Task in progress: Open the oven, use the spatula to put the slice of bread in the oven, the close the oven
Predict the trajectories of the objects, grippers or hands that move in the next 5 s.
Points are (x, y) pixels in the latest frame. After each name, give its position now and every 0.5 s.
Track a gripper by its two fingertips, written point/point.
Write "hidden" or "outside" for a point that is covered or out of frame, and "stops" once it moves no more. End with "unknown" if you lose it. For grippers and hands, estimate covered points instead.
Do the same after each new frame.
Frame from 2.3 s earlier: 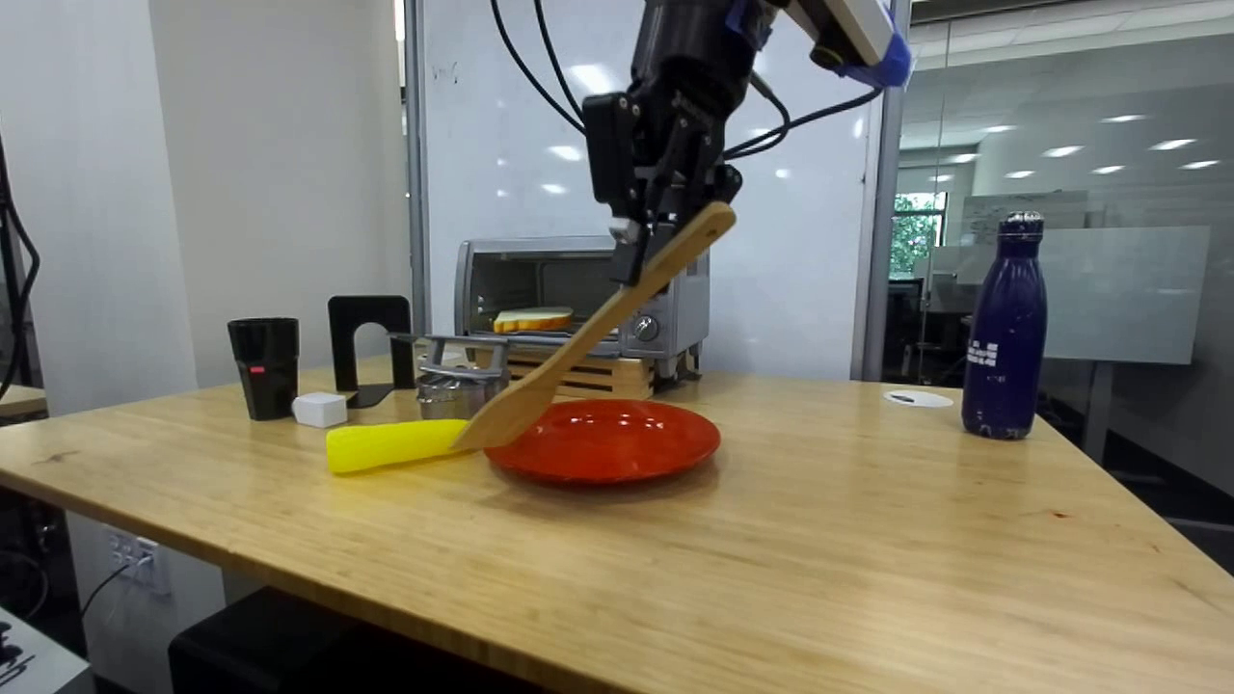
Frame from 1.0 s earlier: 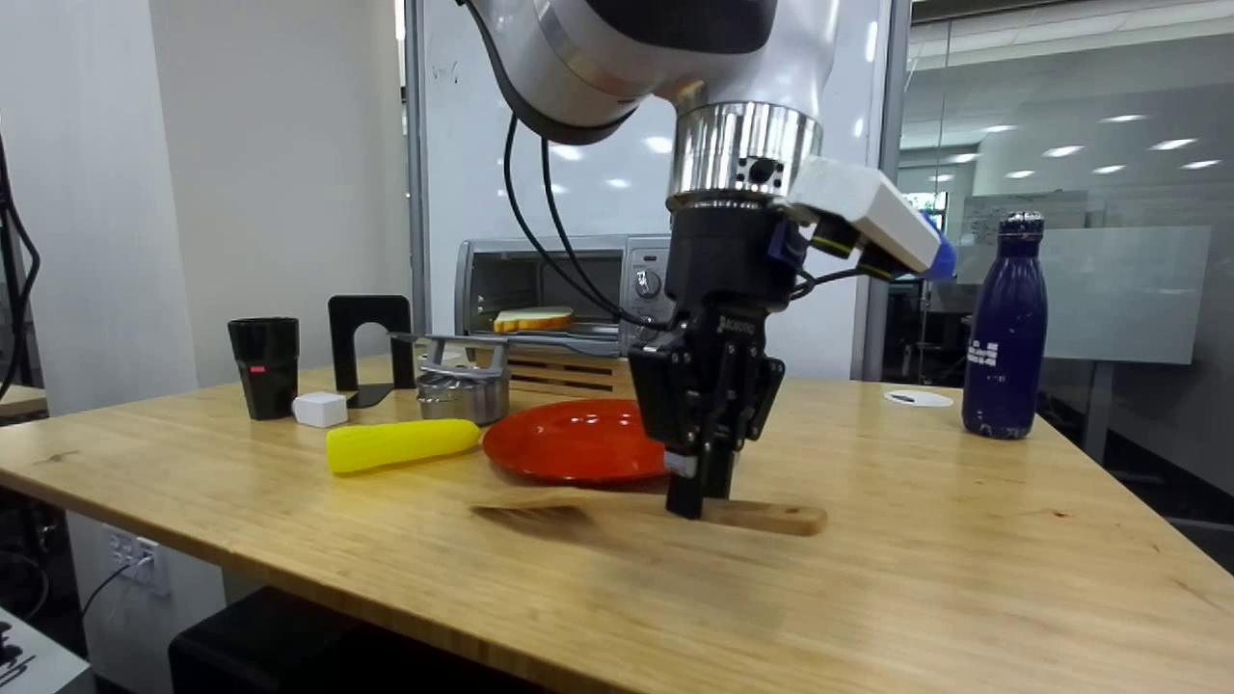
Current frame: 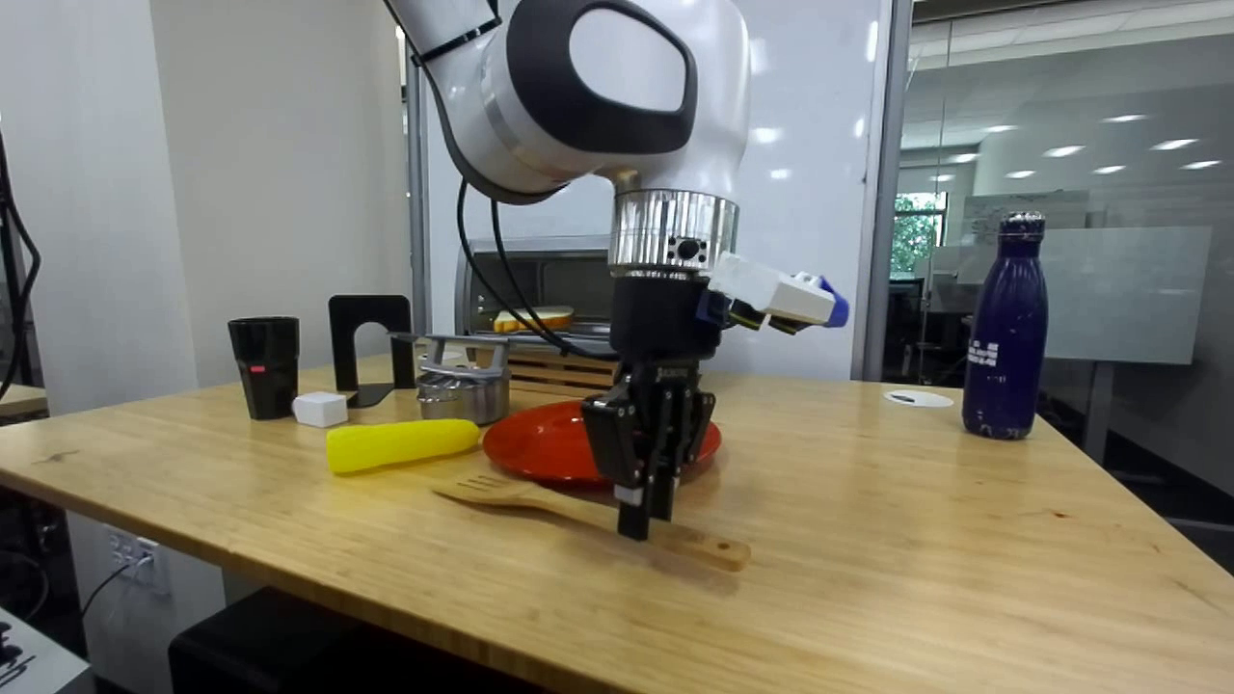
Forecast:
gripper: (655, 529)/(637, 538) (652, 534)/(613, 556) (638, 434)/(560, 450) (584, 291)/(493, 288) (568, 265)/(490, 271) (562, 266)/(487, 274) (562, 266)/(487, 275) (585, 279)/(516, 312) (559, 296)/(502, 341) (531, 293)/(479, 340) (544, 286)/(494, 336)

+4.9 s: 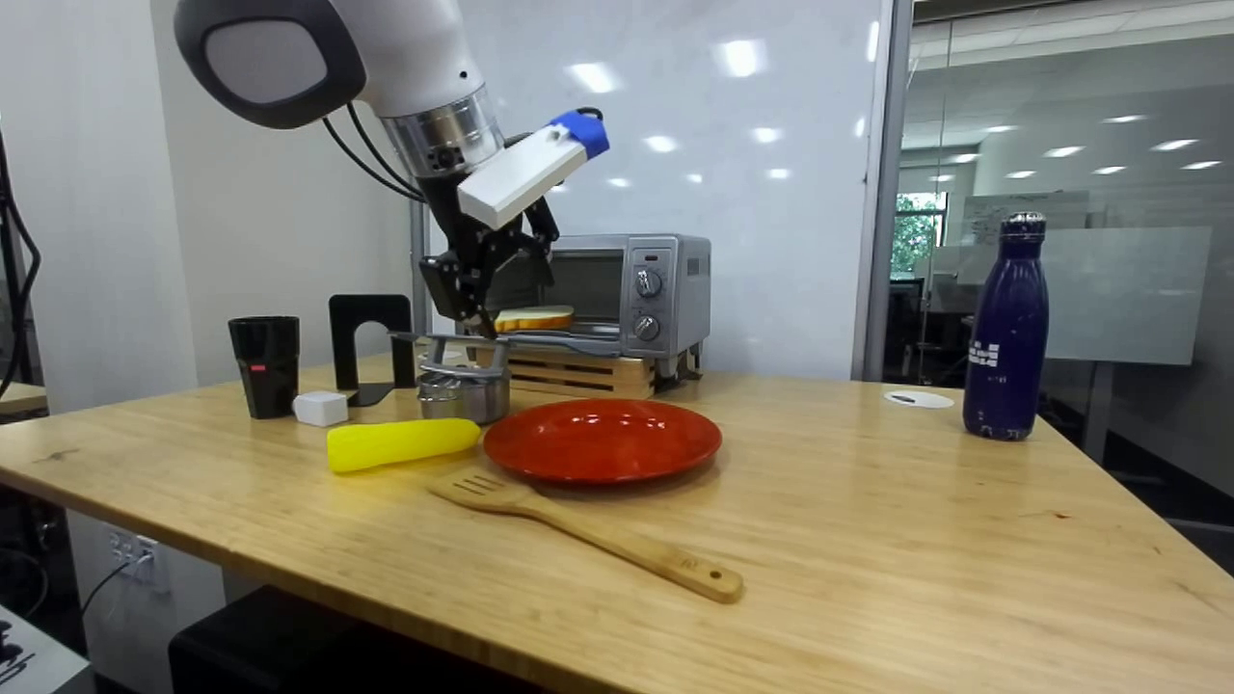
glass toaster oven door: (507, 347) (507, 347) (507, 347) (507, 347) (507, 347) (507, 347) (507, 347) (507, 347) (512, 333) (520, 317) (528, 307)
gripper: (543, 287)/(492, 336) (554, 282)/(507, 332) (550, 293)/(504, 342) (526, 349)/(475, 397) (509, 383)/(456, 431) (513, 382)/(465, 428) (541, 379)/(498, 424) (546, 383)/(503, 428) (545, 362)/(509, 408) (524, 298)/(498, 344) (545, 278)/(522, 323)

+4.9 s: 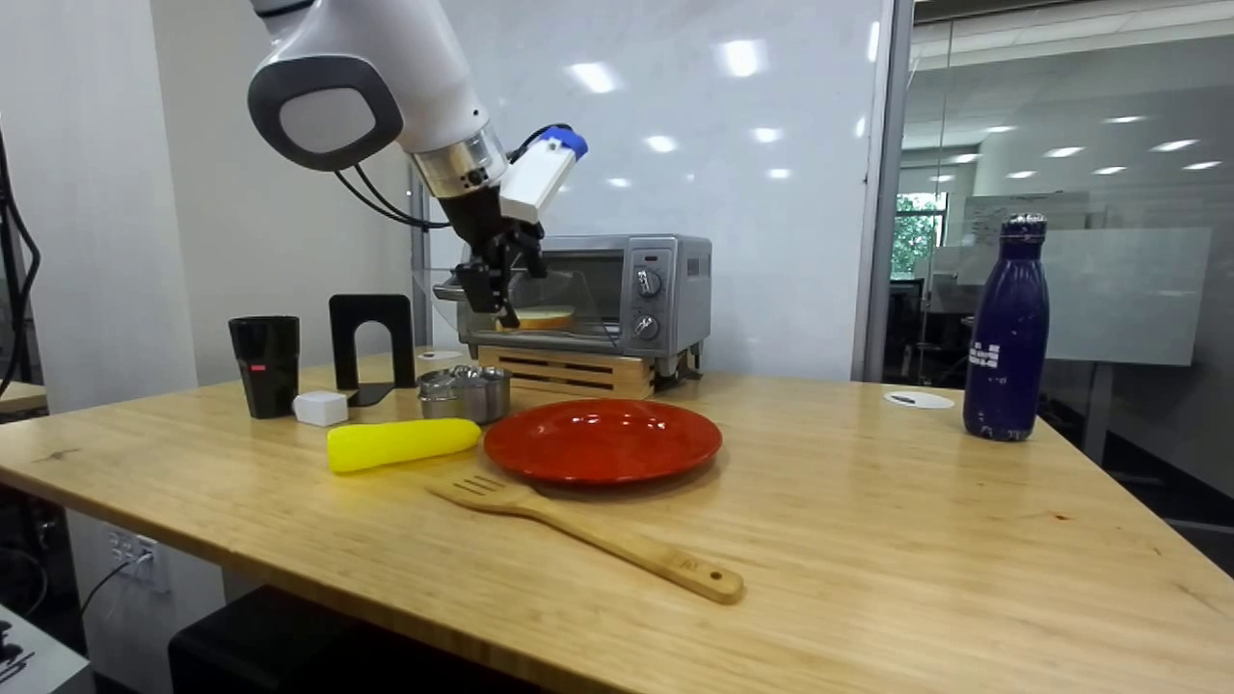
glass toaster oven door: (526, 308) (531, 305) (535, 302) (536, 302) (525, 319) (514, 337) (507, 347) stops
gripper: (537, 279)/(513, 325) (560, 272)/(537, 319) (576, 265)/(557, 311) (590, 281)/(576, 329) (612, 290)/(607, 341) (620, 238)/(622, 288) (581, 261)/(568, 311) (523, 304)/(481, 347) (511, 332)/(463, 380) (495, 365)/(440, 415) (505, 379)/(449, 430)

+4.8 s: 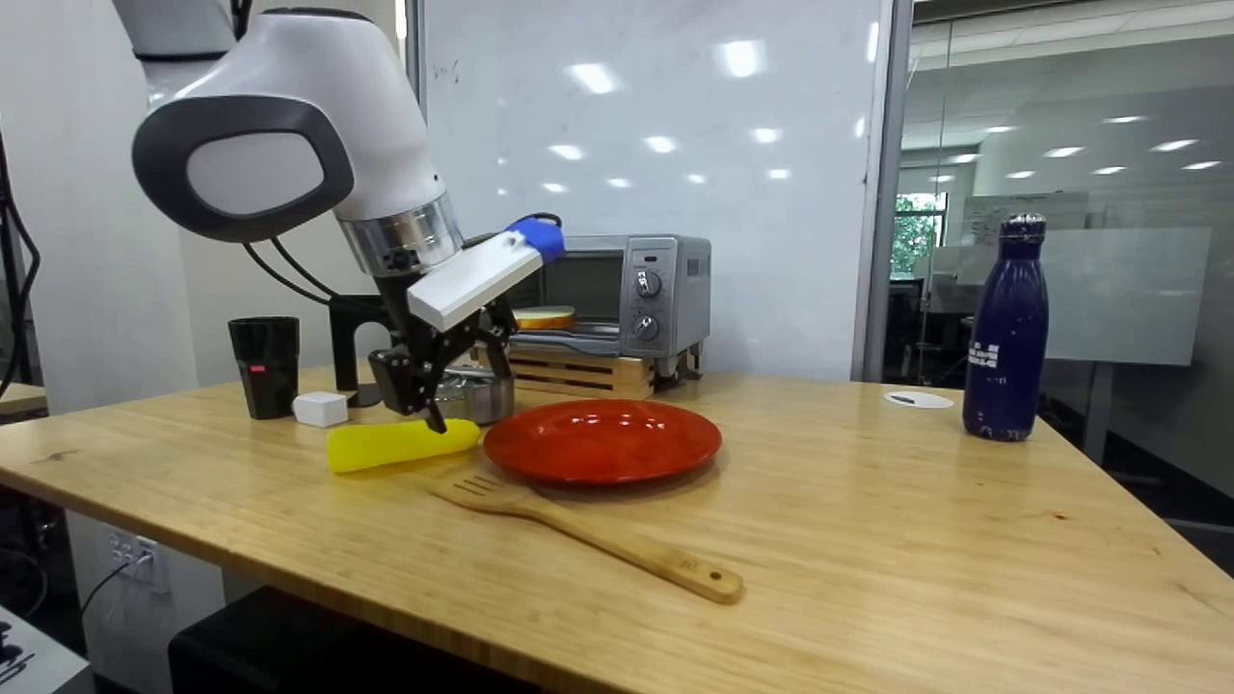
glass toaster oven door: (507, 347) (507, 347) (507, 347) (507, 346) (507, 344) (508, 342) (516, 327) (525, 312) (531, 304) (536, 301) (542, 296)
gripper: (500, 375)/(443, 425) (515, 381)/(462, 433) (532, 371)/(487, 425) (537, 367)/(501, 422) (554, 360)/(523, 413) (559, 357)/(531, 411) (562, 321)/(543, 374) (563, 284)/(552, 336) (571, 284)/(561, 336) (589, 292)/(579, 344) (592, 291)/(585, 342)

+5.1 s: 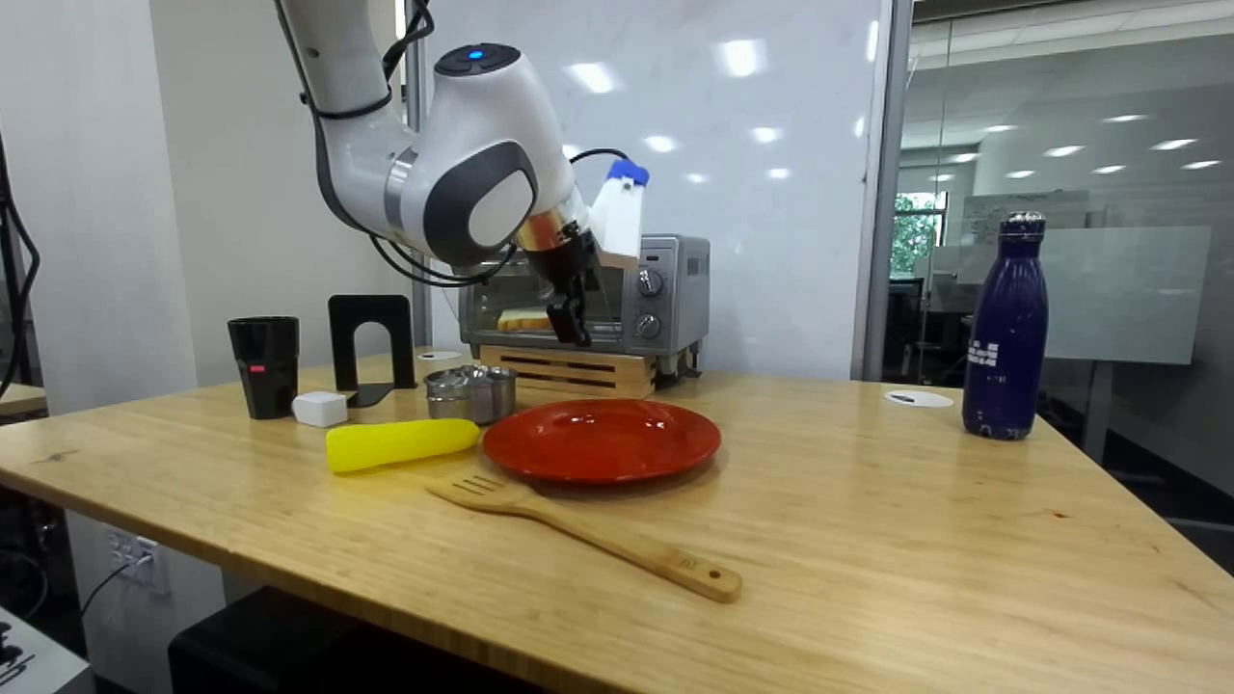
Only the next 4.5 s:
gripper: (590, 290)/(584, 341) (584, 286)/(582, 336) (603, 297)/(603, 347) (604, 313)/(604, 362) (528, 339)/(508, 383) (456, 337)/(409, 366) (477, 318)/(414, 342) (480, 299)/(408, 318) (444, 192)/(360, 208) (428, 156)/(325, 165)

